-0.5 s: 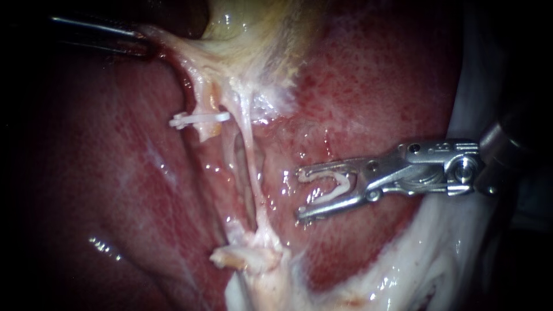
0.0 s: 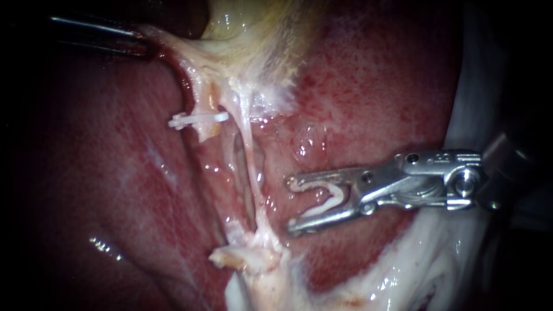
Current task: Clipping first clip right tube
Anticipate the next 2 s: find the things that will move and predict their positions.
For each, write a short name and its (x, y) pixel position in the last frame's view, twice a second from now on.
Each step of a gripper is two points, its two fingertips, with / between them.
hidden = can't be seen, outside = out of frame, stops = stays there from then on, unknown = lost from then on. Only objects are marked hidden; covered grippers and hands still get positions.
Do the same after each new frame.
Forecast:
white surgical clip: (320, 200) (295, 208) (271, 217) (259, 229) (257, 232)
right gripper: (288, 182)/(289, 228) (266, 192)/(265, 237) (244, 201)/(240, 245) (226, 213)/(228, 259) (222, 219)/(226, 258)

